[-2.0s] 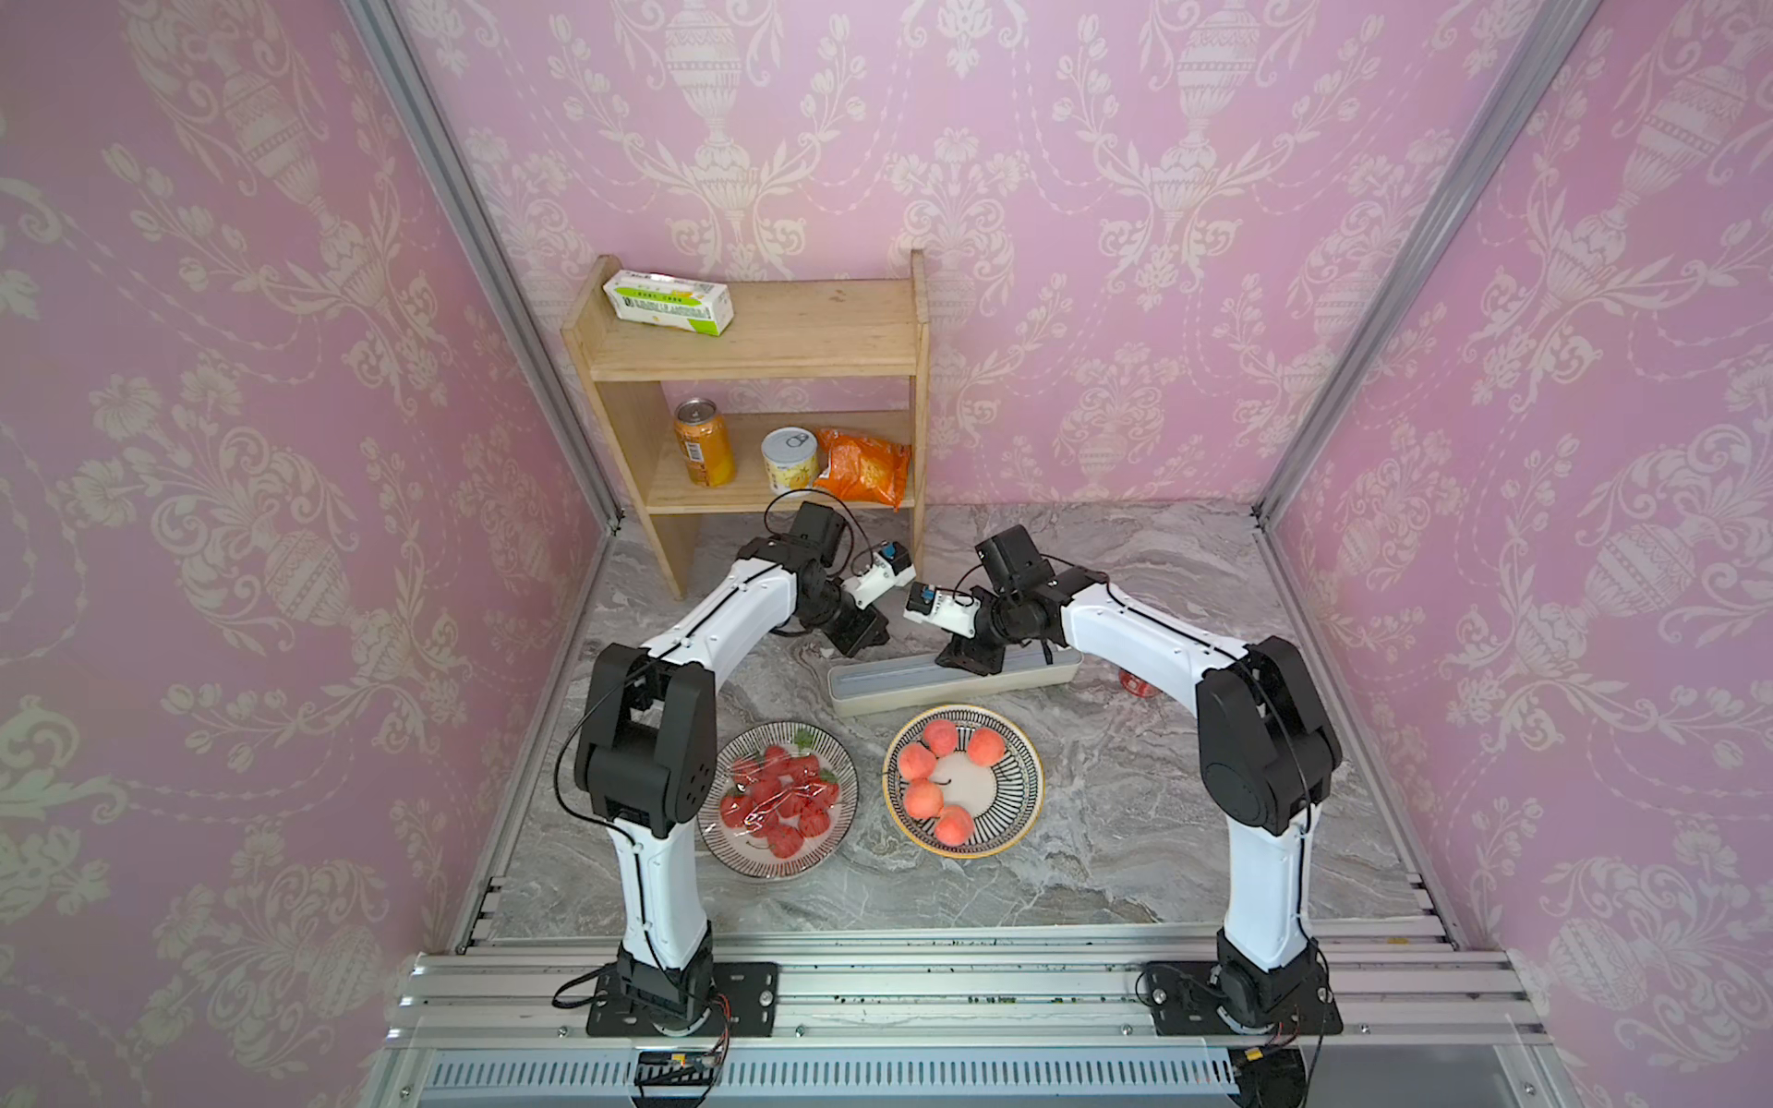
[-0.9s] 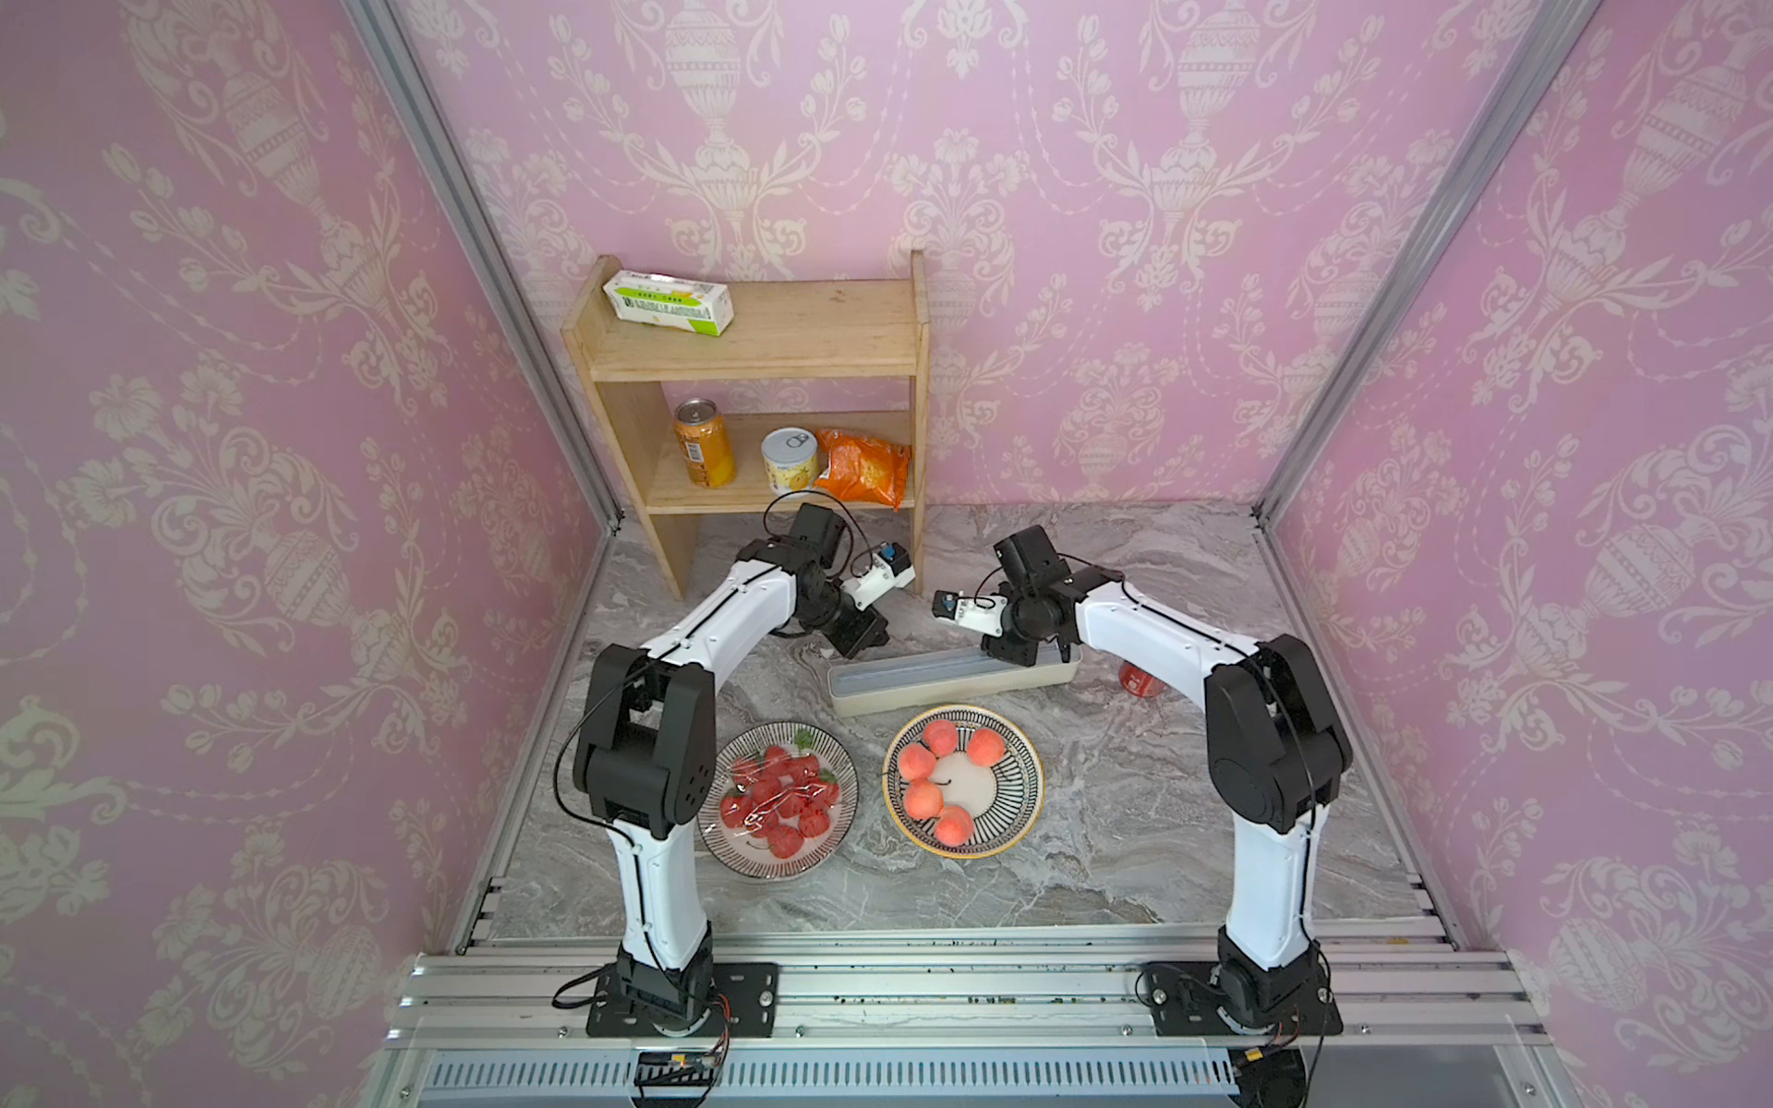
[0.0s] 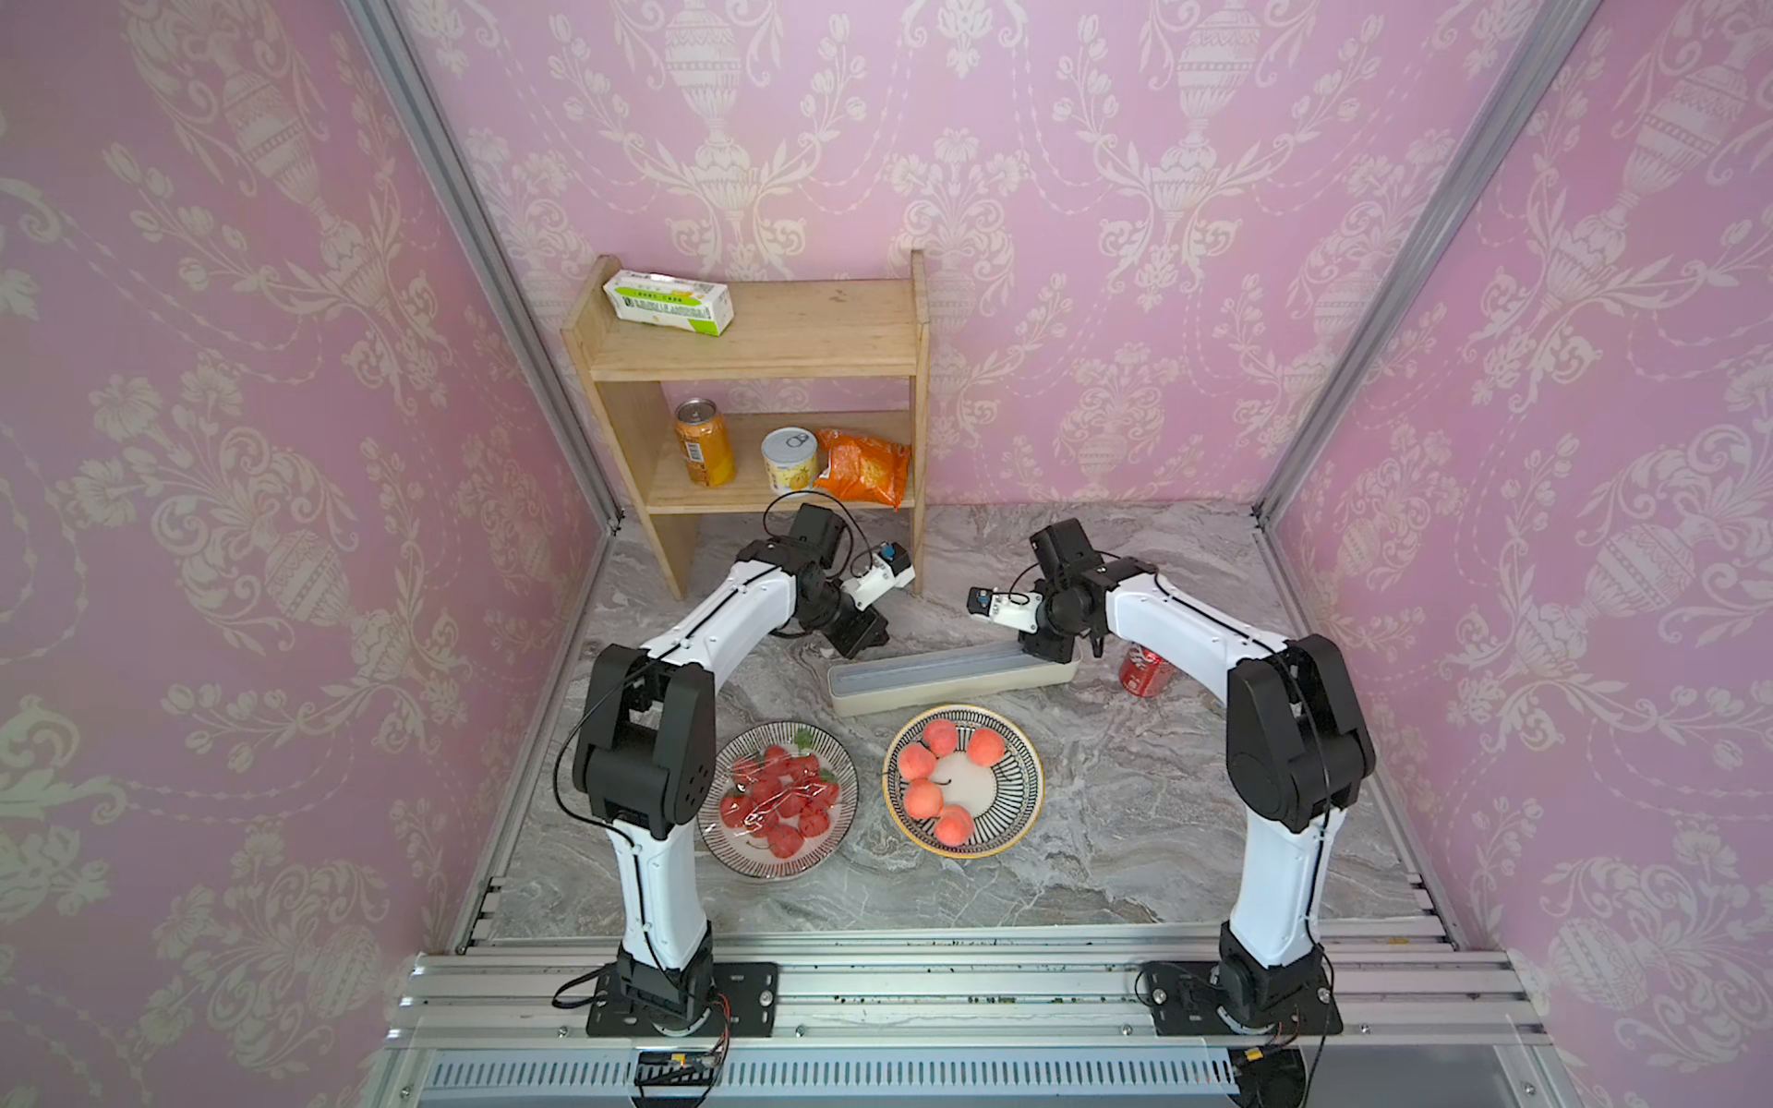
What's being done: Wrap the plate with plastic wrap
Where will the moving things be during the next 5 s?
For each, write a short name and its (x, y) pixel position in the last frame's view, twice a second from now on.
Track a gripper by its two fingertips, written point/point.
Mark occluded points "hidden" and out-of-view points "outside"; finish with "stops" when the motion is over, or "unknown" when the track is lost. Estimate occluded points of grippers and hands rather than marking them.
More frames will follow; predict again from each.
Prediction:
robot's right gripper: (1025, 642)/(1027, 628) (1029, 636)/(1029, 635) (1033, 630)/(1033, 629) (1033, 630)/(1033, 629) (1035, 625)/(1035, 624) (1045, 591)/(1046, 589) (1019, 646)/(1027, 613) (1013, 651)/(1021, 624) (1016, 645)/(1016, 643) (1020, 629)/(1020, 628) (1028, 614)/(1028, 613)

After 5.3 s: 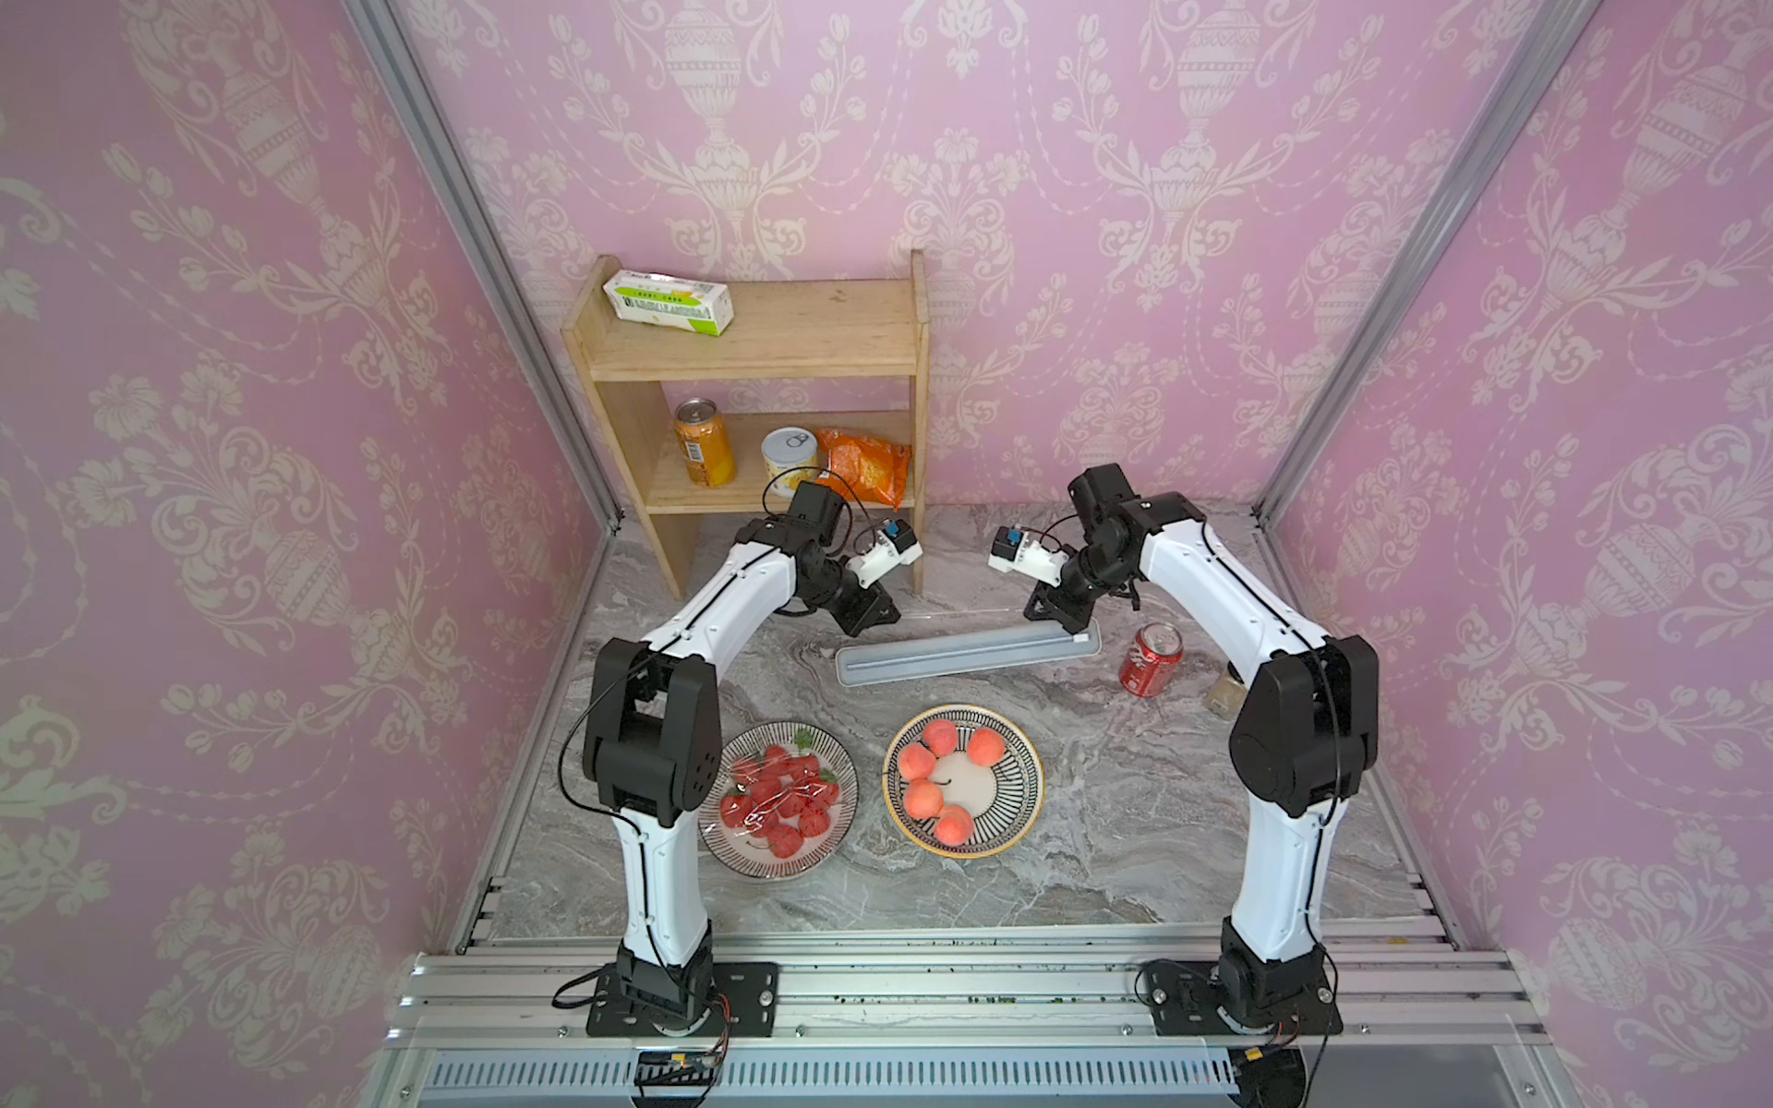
robot's left gripper: (895, 616)/(895, 617) (891, 616)/(892, 617) (885, 627)/(886, 627) (879, 621)/(879, 622) (878, 607)/(879, 607) (883, 590)/(883, 590) (887, 577)/(888, 578) (891, 575)/(892, 575) (894, 565)/(895, 565) (899, 556)/(900, 556) (902, 549)/(902, 550)
robot's right gripper: (1028, 615)/(1028, 614) (1021, 623)/(1021, 622) (1009, 628)/(1009, 628) (1000, 621)/(1000, 620) (1013, 608)/(1013, 607) (1020, 591)/(1021, 590) (1026, 579)/(1027, 578) (1030, 577)/(1030, 576) (1041, 562)/(1042, 561) (1047, 556)/(1047, 554) (1053, 548)/(1054, 547)

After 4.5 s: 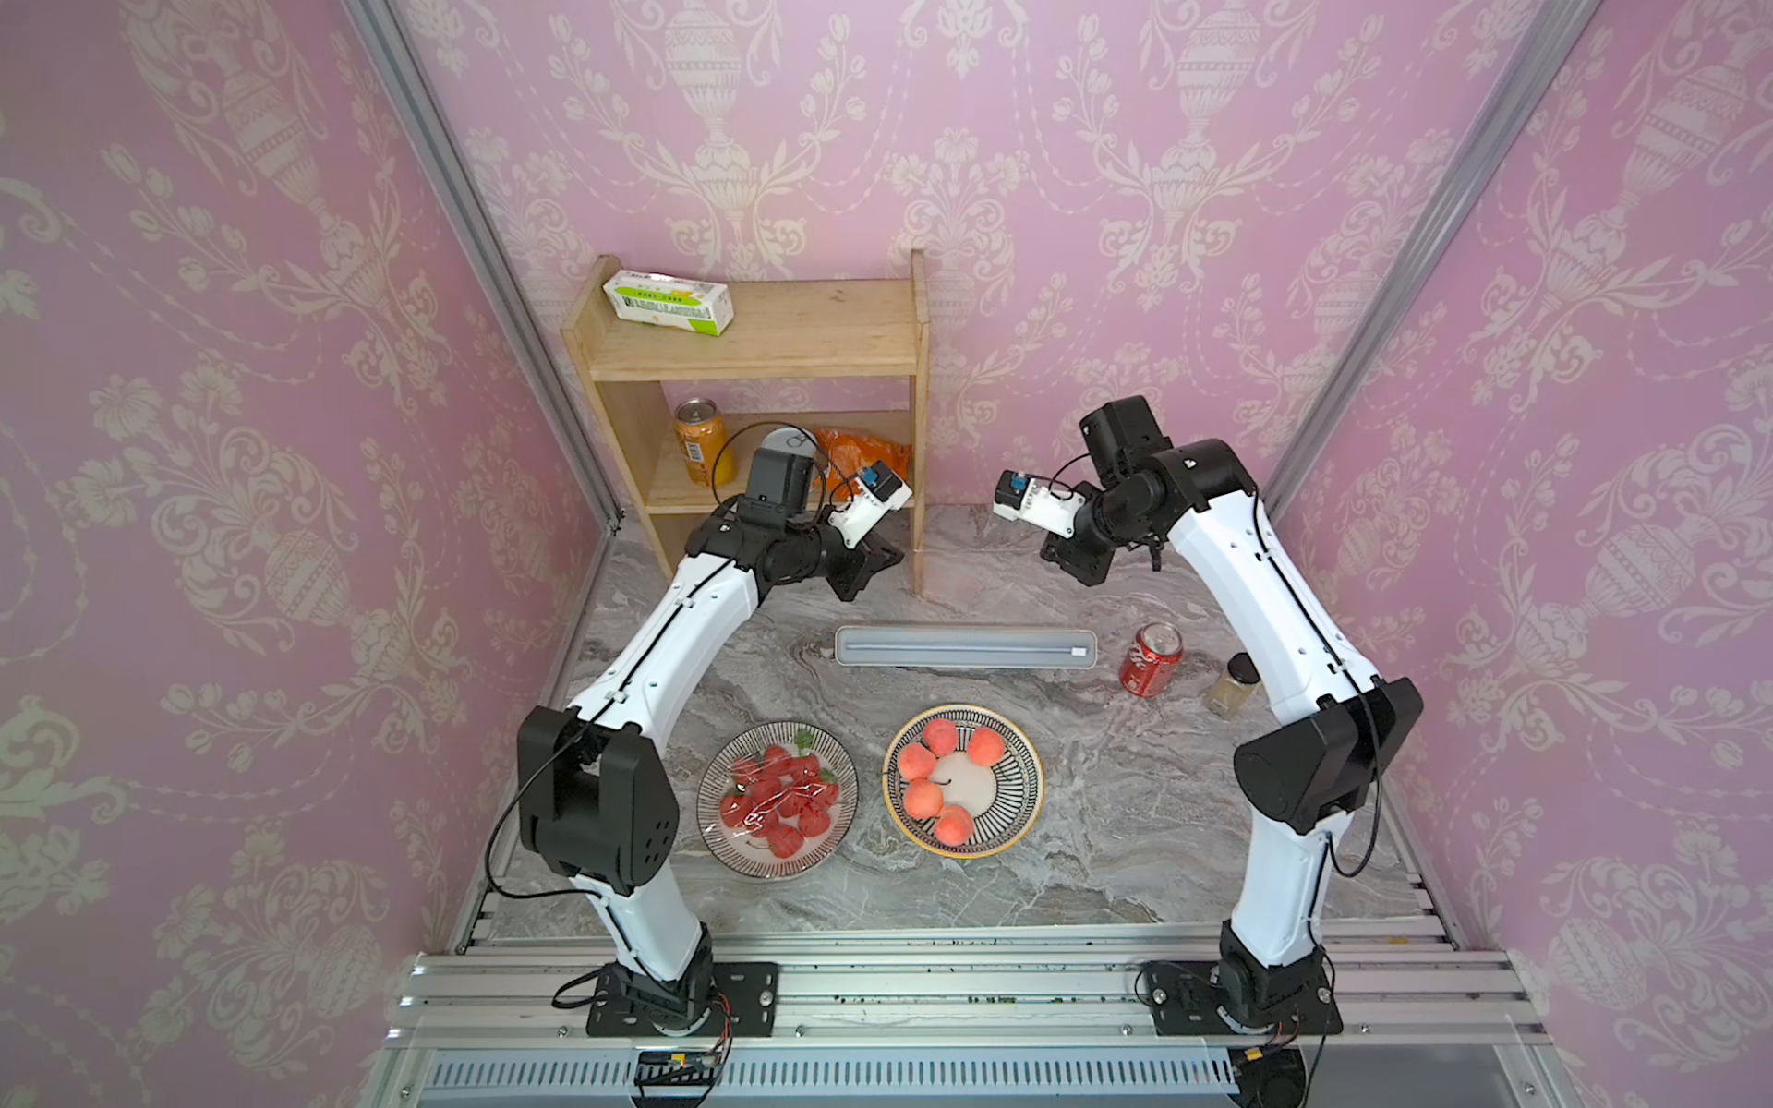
robot's left gripper: (899, 556)/(900, 556) (902, 549)/(902, 550) (903, 549)/(904, 550) (903, 548)/(904, 549) (902, 538)/(903, 538) (900, 520)/(901, 521) (898, 500)/(899, 501) (895, 496)/(896, 497) (894, 494)/(895, 495) (894, 506)/(894, 507) (896, 556)/(897, 557)
robot's right gripper: (1047, 556)/(1047, 554) (1053, 548)/(1054, 547) (1054, 548)/(1055, 546) (1054, 542)/(1055, 541) (1056, 528)/(1057, 527) (1056, 511)/(1057, 510) (1057, 492)/(1058, 490) (1055, 486)/(1056, 485) (1056, 485)/(1057, 484) (1056, 504)/(1057, 503) (1054, 548)/(1055, 546)

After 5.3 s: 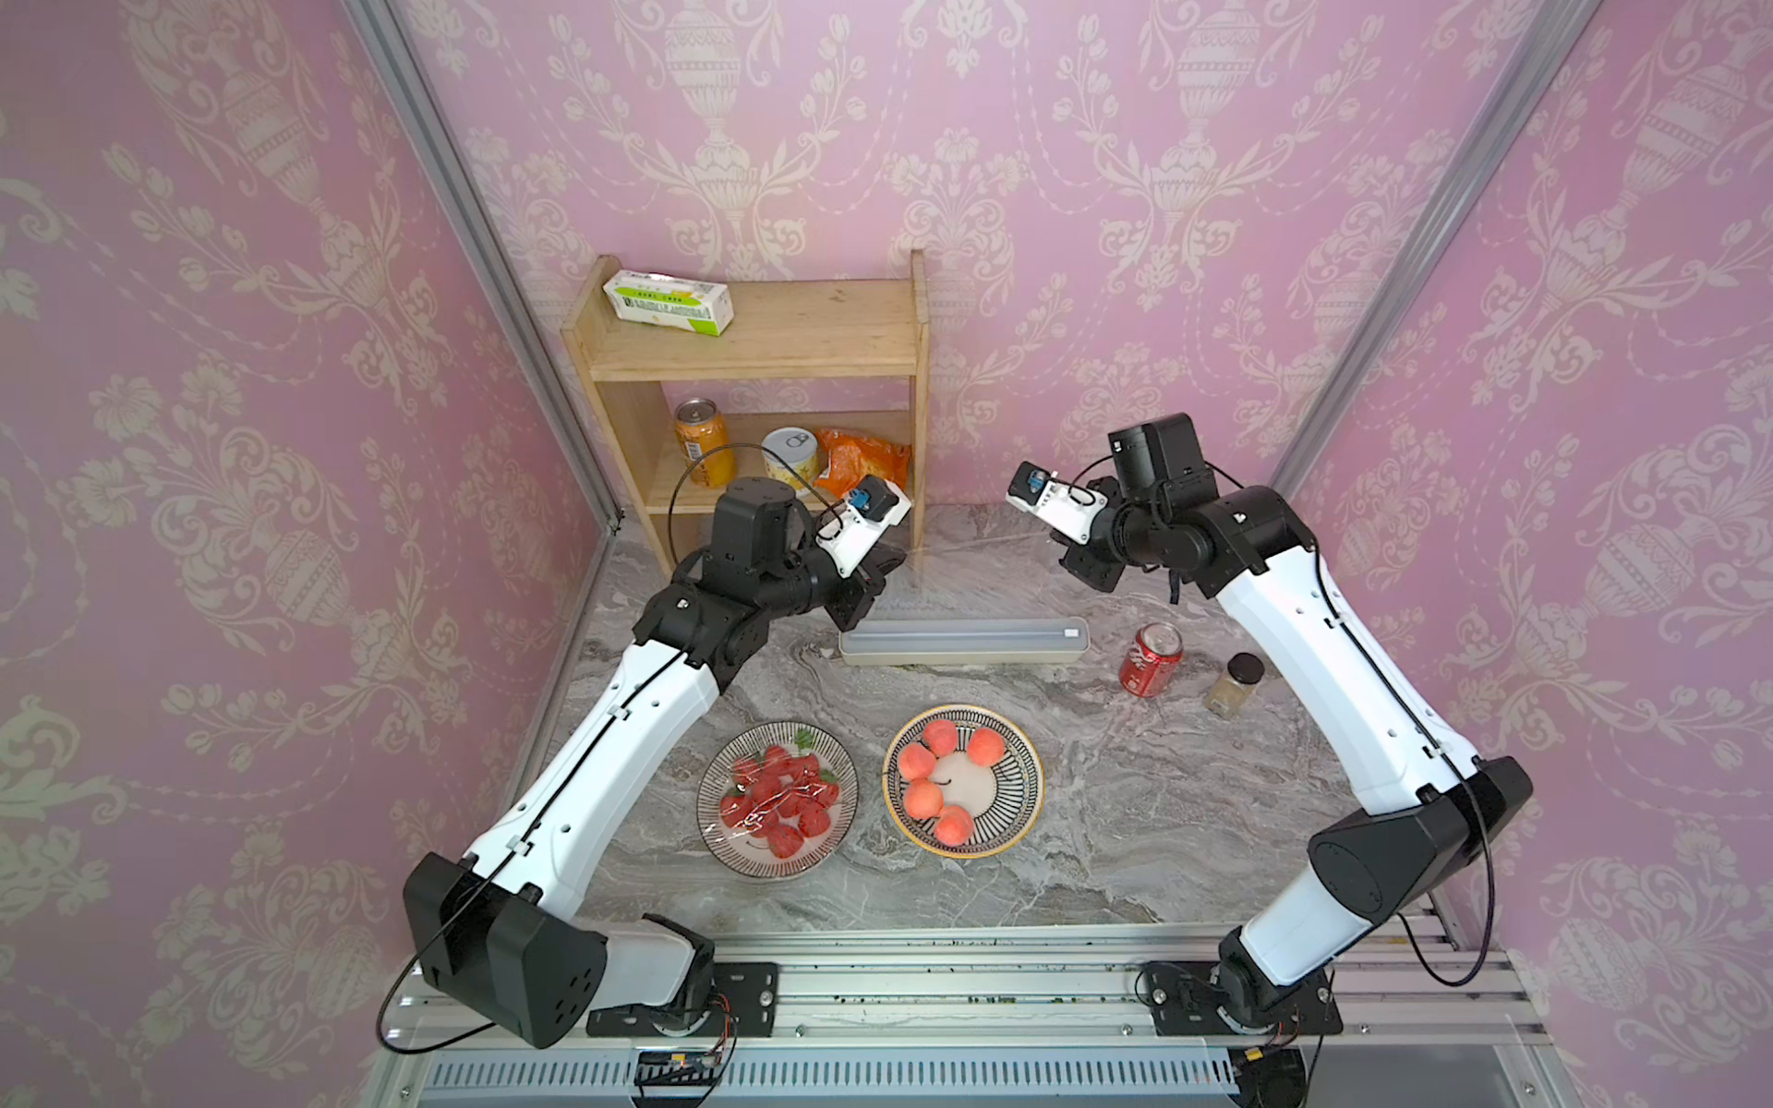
long plastic wrap dispenser box: (961, 640) (959, 681) (953, 687) (955, 685) (956, 686) (958, 695) stops
clear plastic wrap sheet: (970, 607) (972, 623) (970, 640) (970, 702) (969, 761) (966, 791) stops
robot's left gripper: (902, 556)/(903, 557) (904, 528)/(904, 529) (898, 555)/(899, 556) (912, 727)/(913, 728) (913, 831)/(914, 831) (899, 882)/(900, 882) (898, 900)/(898, 901) (901, 902)/(902, 902) (869, 871)/(896, 887) (864, 806)/(910, 810) (884, 862)/(924, 830)
robot's right gripper: (1056, 536)/(1056, 534) (1063, 506)/(1064, 505) (1057, 542)/(1058, 541) (1057, 702)/(1057, 700) (1055, 813)/(1055, 811) (1055, 876)/(1055, 874) (1049, 888)/(1049, 887) (1047, 878)/(1048, 876) (1066, 852)/(1075, 816) (1061, 755)/(1122, 710) (1026, 808)/(1088, 843)

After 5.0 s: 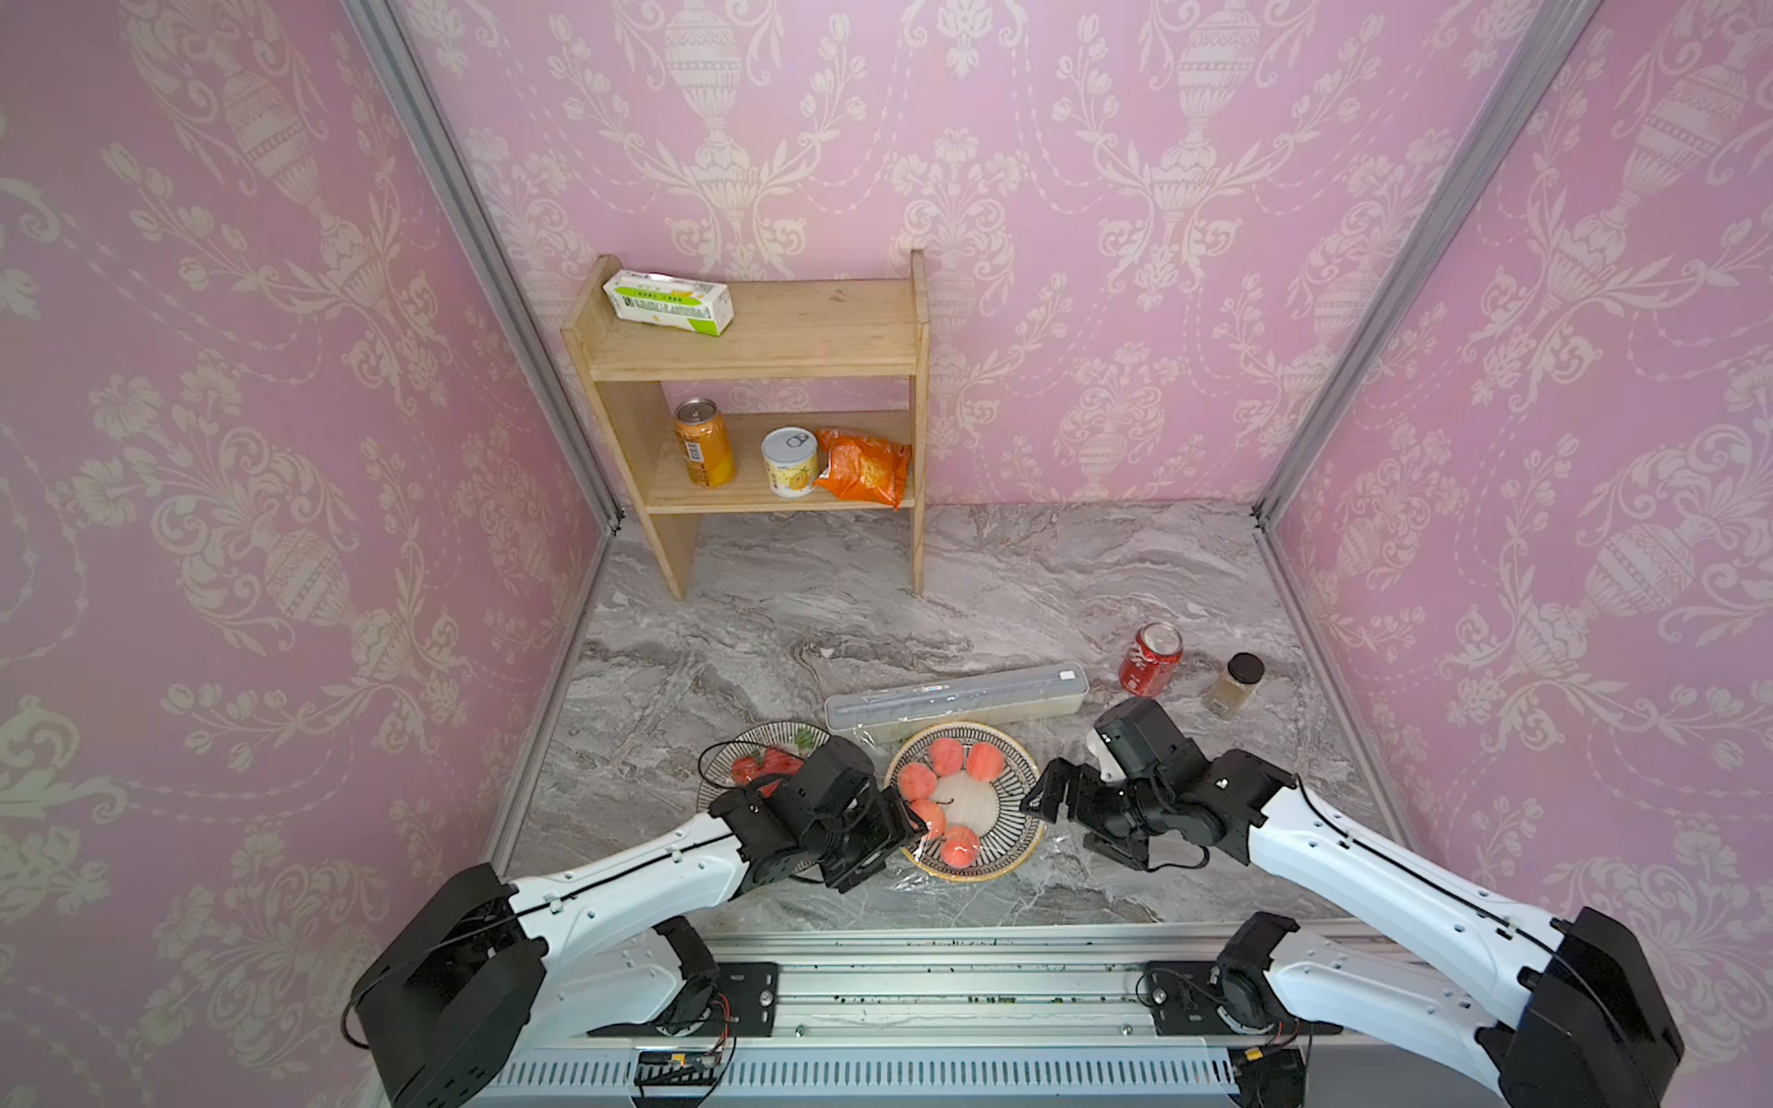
robot's left gripper: (885, 861)/(925, 828) (905, 836)/(941, 797) (919, 819)/(951, 780) (902, 808)/(936, 765) (895, 826)/(934, 780) (924, 841)/(961, 791) (934, 835)/(966, 782) (903, 840)/(935, 782) (927, 860)/(965, 803) (956, 849)/(990, 792) (963, 834)/(991, 777)
robot's right gripper: (1021, 806)/(1083, 842) (984, 791)/(1036, 834) (976, 783)/(1024, 829) (991, 776)/(1039, 823) (1009, 802)/(1054, 857) (978, 803)/(1019, 862) (964, 789)/(1001, 849) (982, 781)/(1019, 843) (1029, 771)/(1068, 834) (1035, 769)/(1077, 830) (1014, 764)/(1057, 820)

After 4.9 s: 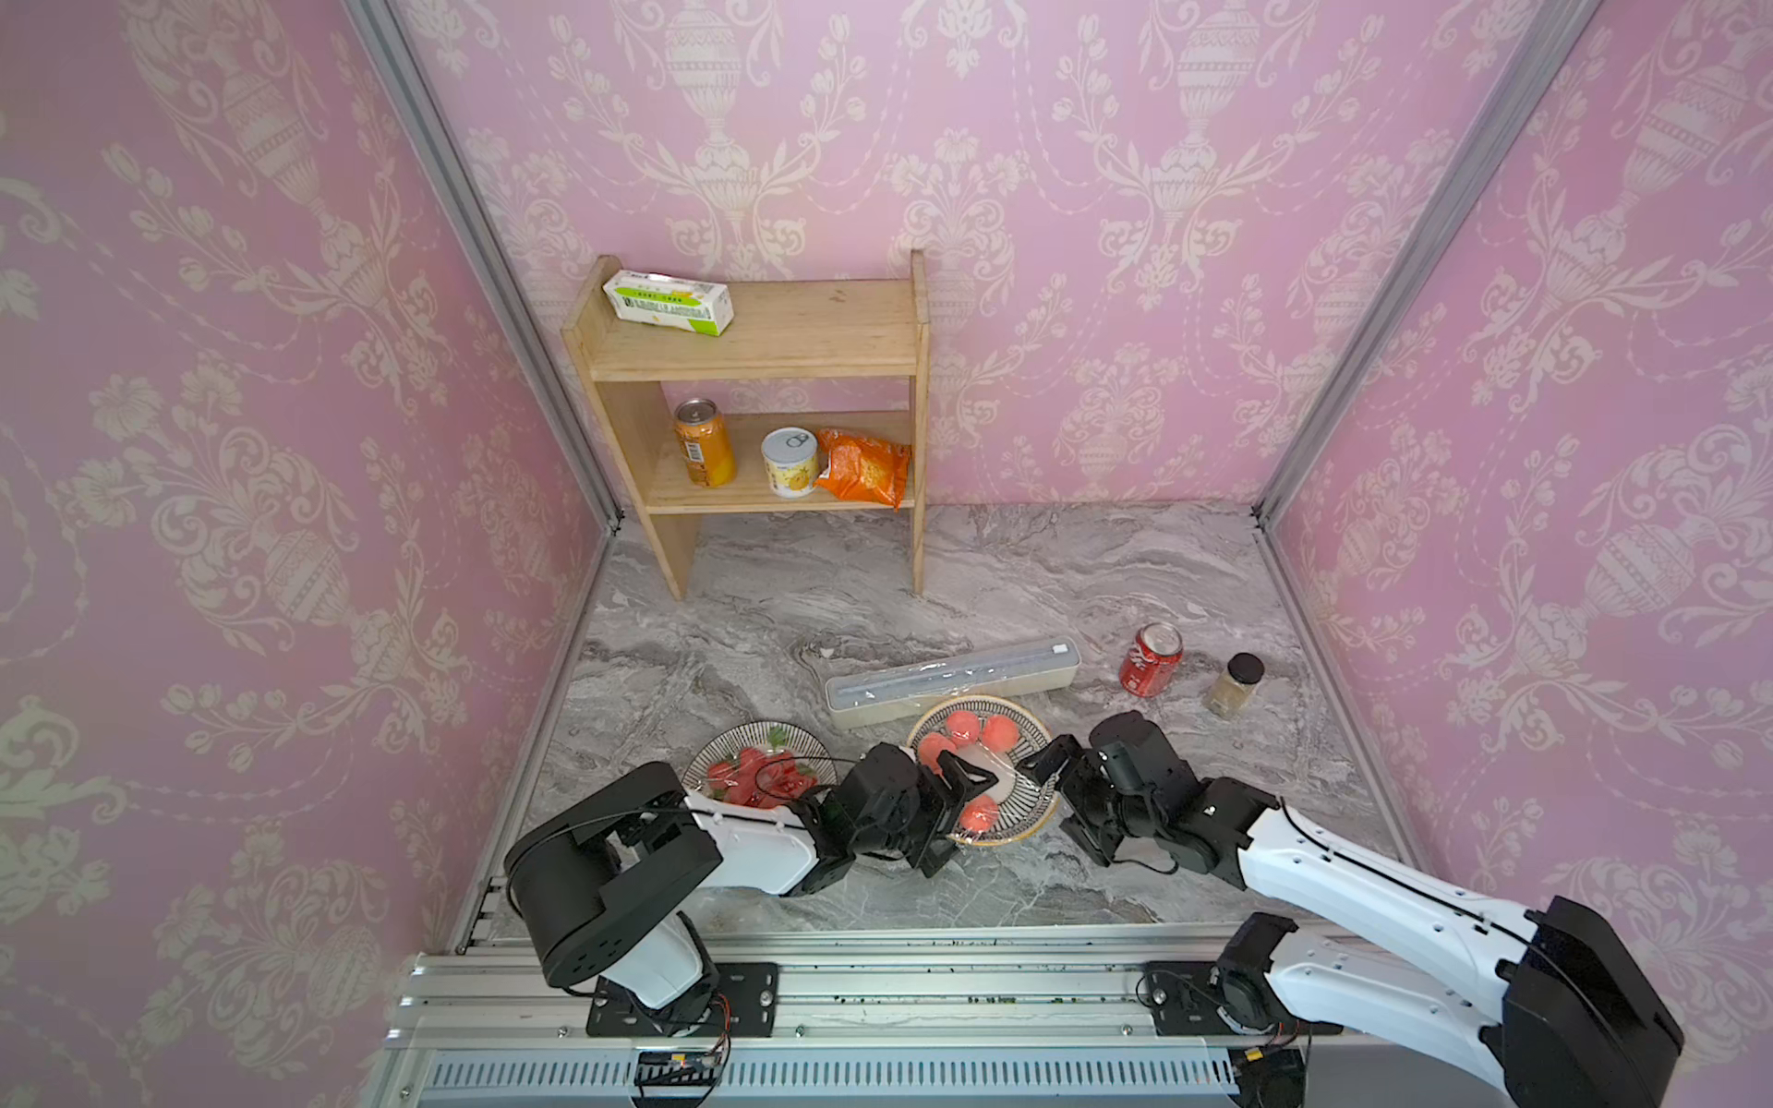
robot's left gripper: (966, 835)/(994, 778) (929, 827)/(957, 767) (861, 767)/(901, 713) (844, 649)/(905, 629) (816, 685)/(873, 654) (830, 693)/(883, 659) (837, 670)/(886, 635) (837, 639)/(889, 609) (937, 573)/(992, 572) (999, 601)/(1051, 615) (1000, 612)/(1050, 627)
robot's right gripper: (1019, 764)/(1061, 821) (997, 746)/(1040, 797) (1000, 747)/(1045, 796) (1061, 648)/(1107, 678) (1036, 640)/(1092, 667) (1024, 628)/(1079, 652) (1027, 624)/(1080, 649) (1021, 615)/(1075, 639) (1056, 613)/(1082, 623) (1072, 633)/(1083, 637) (1069, 634)/(1079, 638)

